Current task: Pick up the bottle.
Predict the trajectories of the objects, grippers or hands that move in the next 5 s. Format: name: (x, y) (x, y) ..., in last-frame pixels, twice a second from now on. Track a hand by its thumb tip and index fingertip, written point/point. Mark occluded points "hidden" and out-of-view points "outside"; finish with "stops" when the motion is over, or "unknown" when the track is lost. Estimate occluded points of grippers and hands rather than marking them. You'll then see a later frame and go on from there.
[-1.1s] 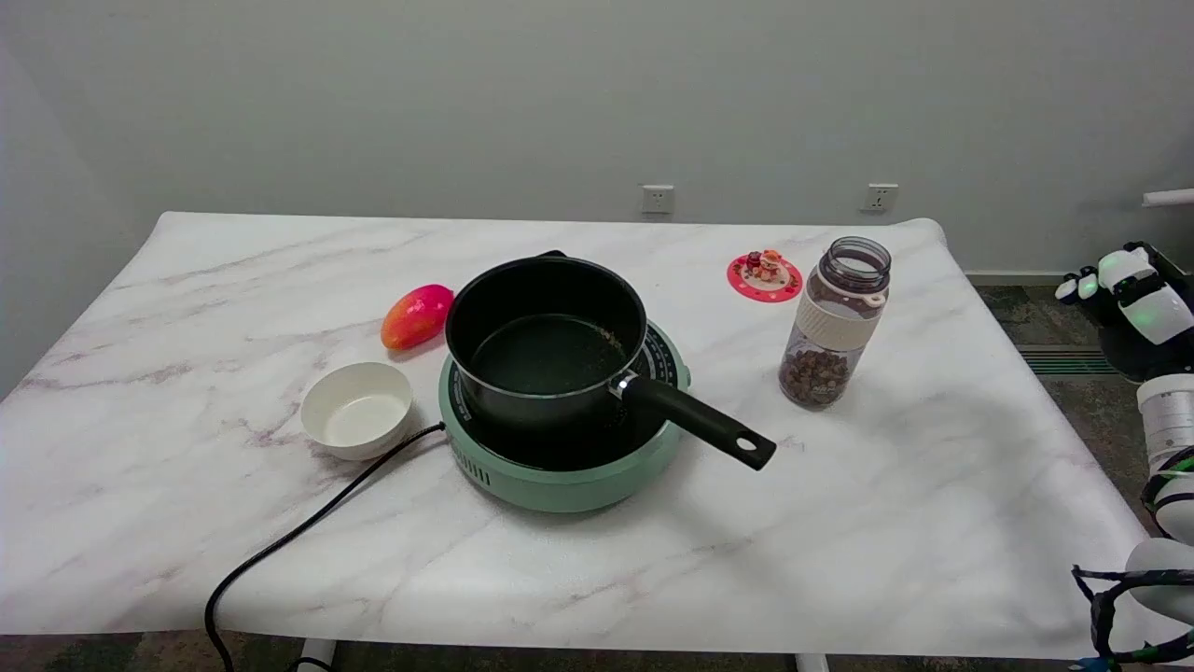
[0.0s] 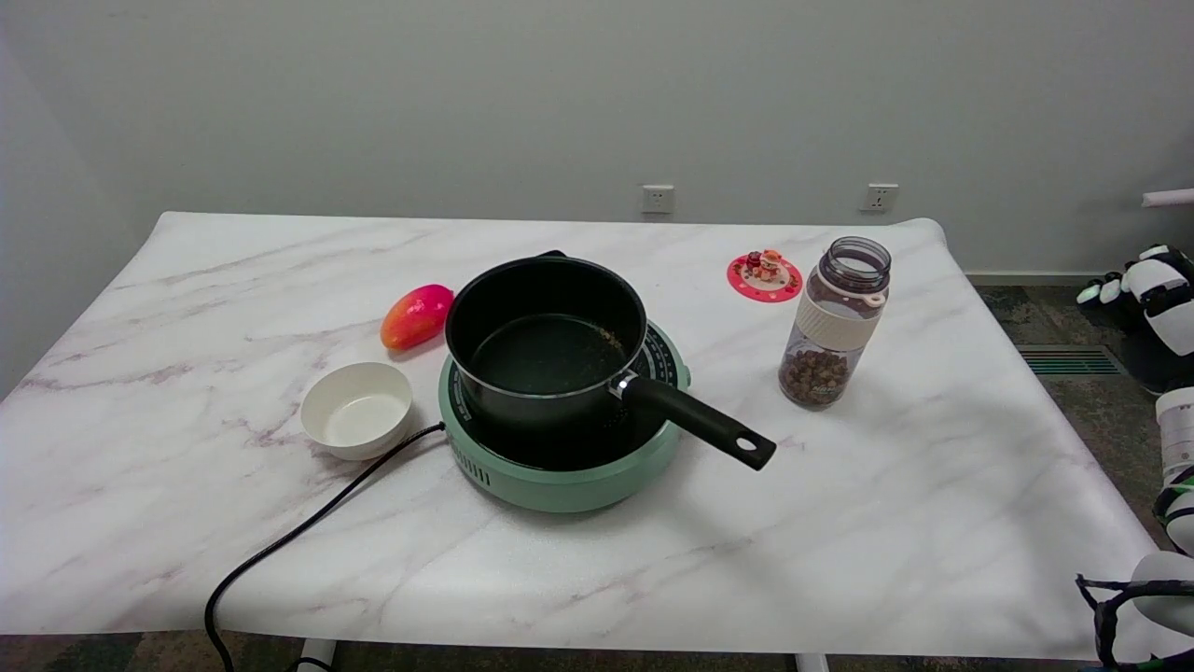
five-fingered robot hand: (1080, 299)/(1155, 250) (1065, 313)/(1109, 245) (1050, 327)/(1064, 240) (1035, 342)/(1019, 235) (998, 346)/(973, 238) (961, 351)/(927, 240) (923, 355)/(886, 241) (884, 358)/(848, 241) (846, 357)/(817, 245) (813, 341)/(816, 266) (816, 340)/(825, 271)

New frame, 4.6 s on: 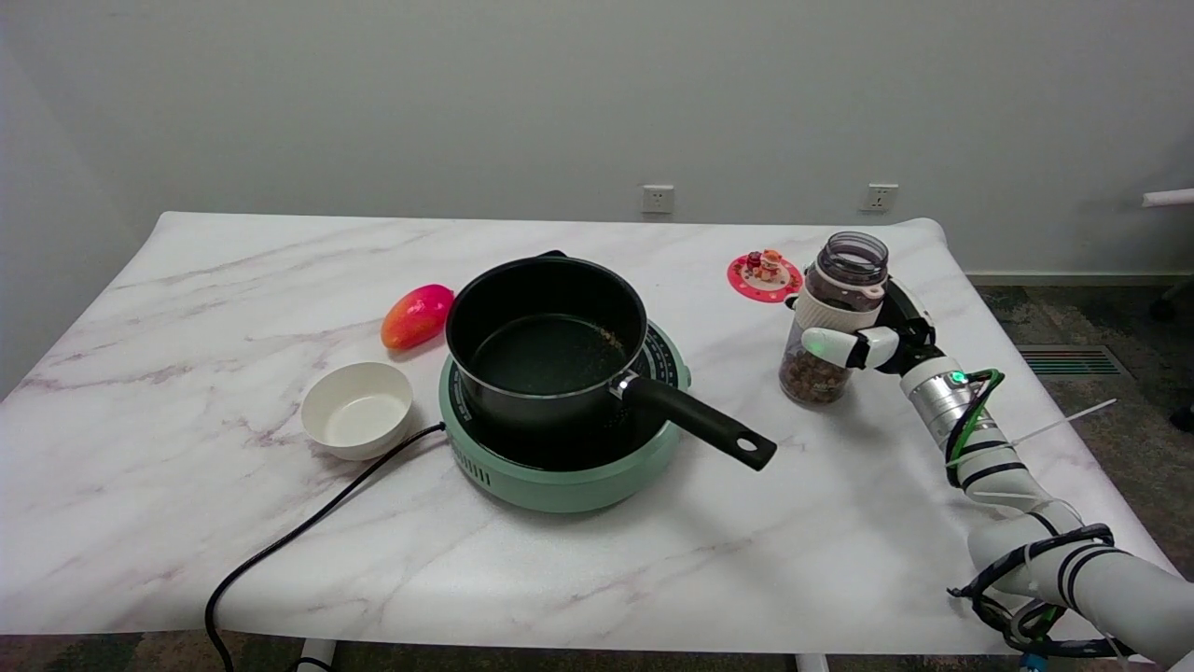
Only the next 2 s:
clear bottle with beige sleeve: (832, 319) (843, 320) (854, 321) (823, 278) (792, 236)
five-fingered robot hand: (806, 338)/(815, 271) (818, 341)/(827, 272) (830, 343)/(840, 273) (798, 305)/(805, 233) (765, 266)/(770, 193)

